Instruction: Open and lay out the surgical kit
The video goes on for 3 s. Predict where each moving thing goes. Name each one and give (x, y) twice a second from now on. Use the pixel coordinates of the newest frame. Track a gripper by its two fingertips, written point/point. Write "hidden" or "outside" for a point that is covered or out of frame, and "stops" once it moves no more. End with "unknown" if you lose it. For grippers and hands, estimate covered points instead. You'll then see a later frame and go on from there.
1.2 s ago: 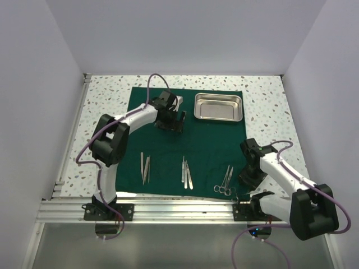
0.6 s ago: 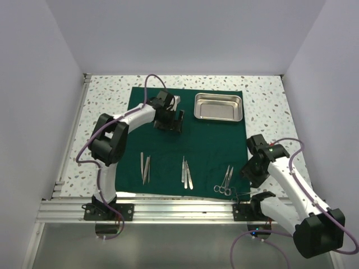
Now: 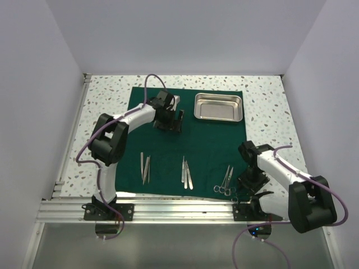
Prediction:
steel ring-handled forceps: (241, 194) (243, 191) (238, 176) (221, 172) (213, 178) stops
robot's left gripper: (165, 129)/(180, 132) (164, 129)/(179, 130) (164, 128)/(179, 129) (162, 127)/(177, 128) (159, 125)/(175, 126) (151, 113)/(168, 114) (110, 109)/(131, 105)
robot's right gripper: (240, 190)/(248, 197) (247, 188)/(248, 188) (243, 159)/(243, 159) (222, 171)/(222, 171) (212, 171)/(232, 177) (213, 127)/(236, 132) (236, 137)/(257, 141)

